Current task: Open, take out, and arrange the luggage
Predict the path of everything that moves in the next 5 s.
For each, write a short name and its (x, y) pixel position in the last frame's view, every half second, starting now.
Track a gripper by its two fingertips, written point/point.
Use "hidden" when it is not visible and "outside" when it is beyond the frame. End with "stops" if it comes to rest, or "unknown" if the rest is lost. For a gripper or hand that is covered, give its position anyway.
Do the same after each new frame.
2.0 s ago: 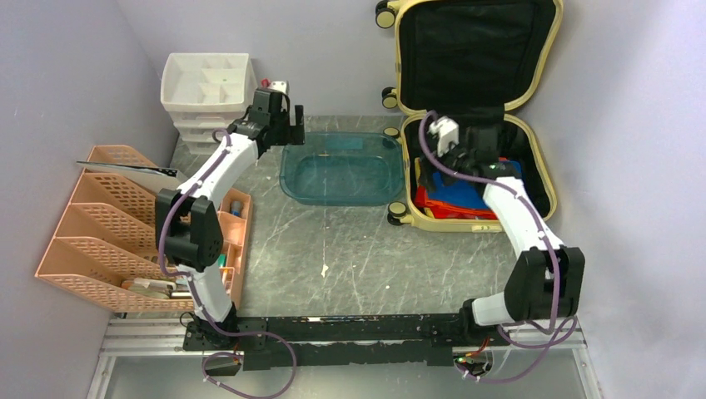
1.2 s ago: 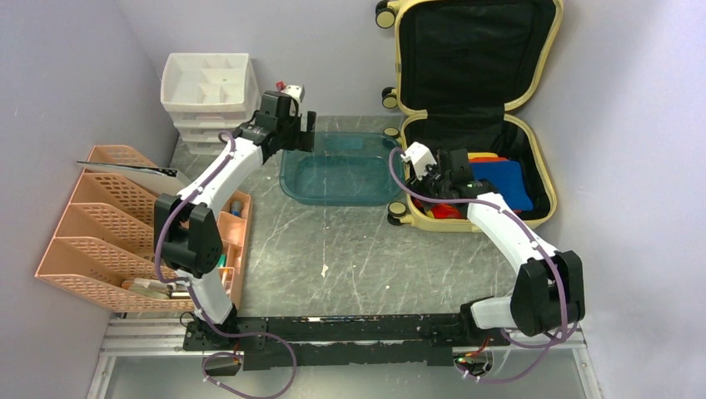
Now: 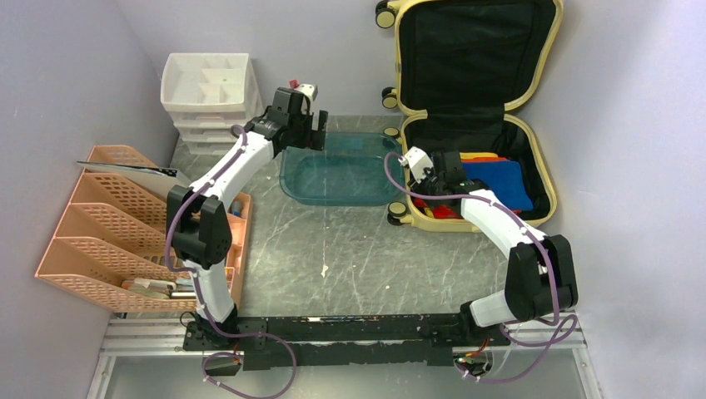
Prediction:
robot's left gripper: (294, 138)/(323, 143) (319, 140)/(346, 146) (359, 153)/(383, 154) (396, 168)/(416, 163) (417, 190)/(436, 182) (423, 189)/(440, 181) (427, 188)/(444, 179) (422, 186)/(437, 174) (425, 182)/(441, 172) stops
robot's right gripper: (426, 197)/(434, 189) (430, 194)/(432, 192) (434, 188)/(435, 186) (439, 184)/(441, 183) (442, 182)/(444, 181) (444, 179)/(445, 177) (446, 176)/(448, 175) (443, 177)/(444, 176) (433, 195)/(434, 194) (436, 191)/(438, 190) (438, 189)/(439, 188)

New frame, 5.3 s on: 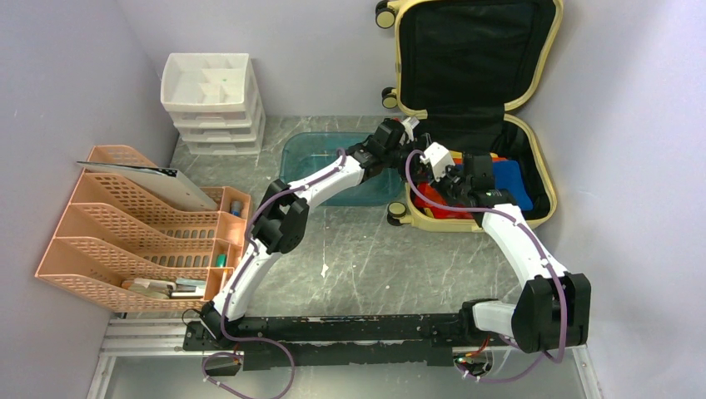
blue folded cloth: (489, 183) (490, 183) (491, 183) (491, 183) (492, 183) (492, 183) (492, 183) (486, 184) (481, 185) (476, 187) (473, 188)
robot's left gripper: (425, 180)/(444, 173) (424, 180)/(445, 173) (428, 179)/(447, 172) (426, 179)/(446, 173) (429, 180)/(448, 173) (430, 179)/(449, 174) (430, 179)/(449, 174) (431, 189)/(450, 186) (433, 189)/(441, 187) stops
robot's right gripper: (439, 188)/(440, 187) (442, 185)/(444, 184) (442, 186)/(443, 184) (448, 181)/(449, 180) (446, 182)/(447, 180) (448, 181)/(450, 180) (451, 179)/(452, 178) (444, 188)/(446, 186) (441, 189)/(443, 187) (434, 195)/(459, 174) (447, 191)/(475, 174)

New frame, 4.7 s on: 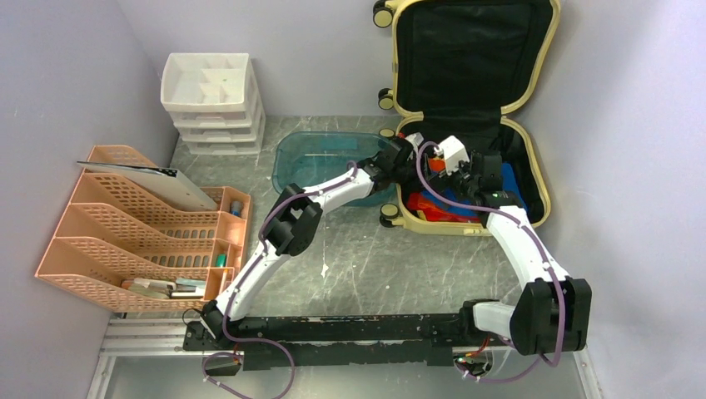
blue folded cloth: (473, 188) (473, 188) (473, 188) (473, 188) (473, 188) (473, 188) (473, 188) (472, 187) (469, 183) (452, 177) (437, 172)
robot's left gripper: (426, 190)/(436, 189) (426, 191)/(442, 188) (429, 190)/(443, 187) (426, 184)/(442, 182) (424, 185)/(438, 184) (424, 183)/(436, 182) (425, 177)/(433, 176) (427, 181)/(428, 181) (431, 161)/(431, 161) (396, 145)/(396, 145) (386, 149)/(391, 149)
robot's right gripper: (441, 191)/(467, 173) (444, 194)/(471, 177) (429, 191)/(451, 171) (435, 190)/(460, 173) (444, 185)/(471, 170) (452, 183)/(481, 169) stops

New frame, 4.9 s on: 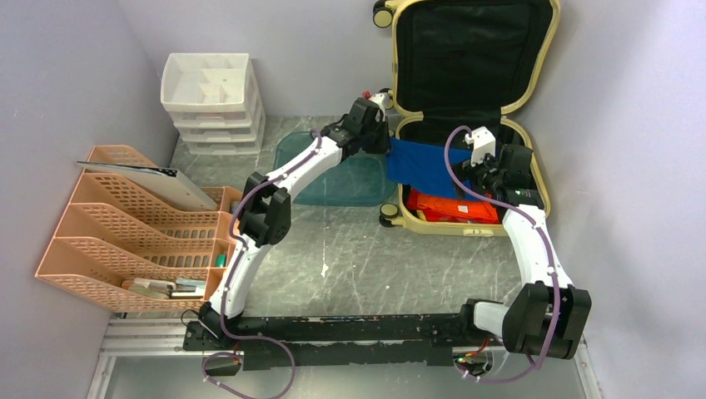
blue folded cloth: (437, 172) (437, 172) (437, 172) (437, 172) (437, 172) (437, 172) (437, 172) (407, 162) (391, 164) (370, 163) (348, 172)
robot's left gripper: (389, 148)/(391, 148) (362, 156)/(381, 150) (387, 158)/(398, 147) (385, 170)/(396, 157) (395, 170)/(404, 158) (400, 165)/(404, 159) (398, 167)/(399, 167) (367, 151)/(367, 151) (346, 161)/(347, 161) (326, 165)/(327, 165) (311, 168)/(311, 168)

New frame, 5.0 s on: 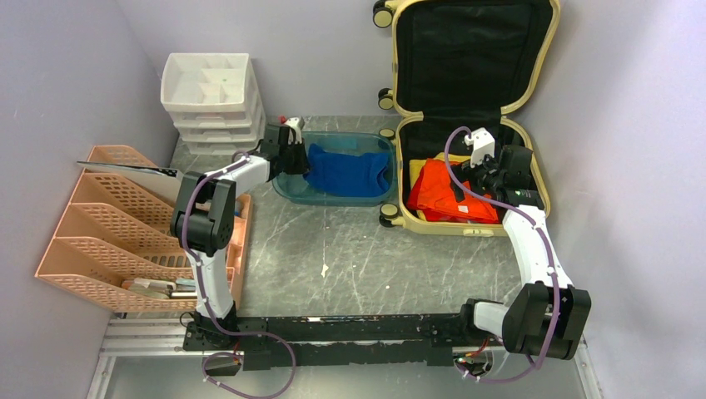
blue folded cloth: (347, 172) (341, 174) (334, 176) stops
robot's left gripper: (311, 168)/(311, 168) (302, 176)/(303, 176) (287, 170)/(311, 169) (305, 152)/(329, 152) (371, 139)/(392, 147) (388, 158)/(404, 162) (391, 159)/(405, 164) (394, 161)/(407, 166) (400, 162)/(413, 168) (411, 163)/(423, 169) (425, 163)/(434, 174)
robot's right gripper: (451, 184)/(480, 170) (451, 184)/(480, 170) (451, 184)/(480, 170) (451, 187)/(479, 172) (439, 176)/(463, 159) (435, 152)/(447, 134) (433, 177)/(436, 162) (432, 172)/(434, 163) (432, 173)/(432, 173) (440, 170)/(440, 170) (441, 171)/(441, 171)

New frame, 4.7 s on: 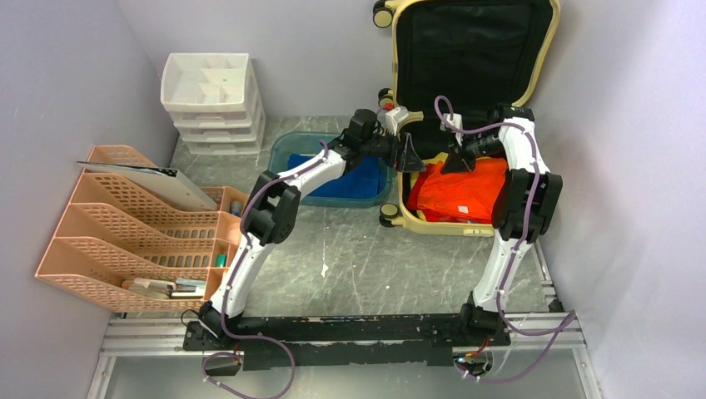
robot's left gripper: (415, 163)/(426, 170) (429, 164)/(436, 177) (432, 171)/(439, 188) (433, 171)/(441, 186) (432, 171)/(441, 185) (432, 175)/(441, 190) (433, 181)/(443, 196) (437, 186)/(445, 195) (438, 188)/(444, 194) (441, 193)/(441, 193) (435, 185)/(436, 185)
robot's right gripper: (441, 171)/(441, 171) (441, 171)/(441, 171) (442, 168)/(442, 167) (444, 165)/(444, 165) (445, 164)/(445, 163) (446, 165)/(446, 165) (447, 163)/(447, 163) (447, 164)/(447, 163) (447, 165)/(447, 164) (443, 173)/(452, 151) (451, 154)/(470, 139)

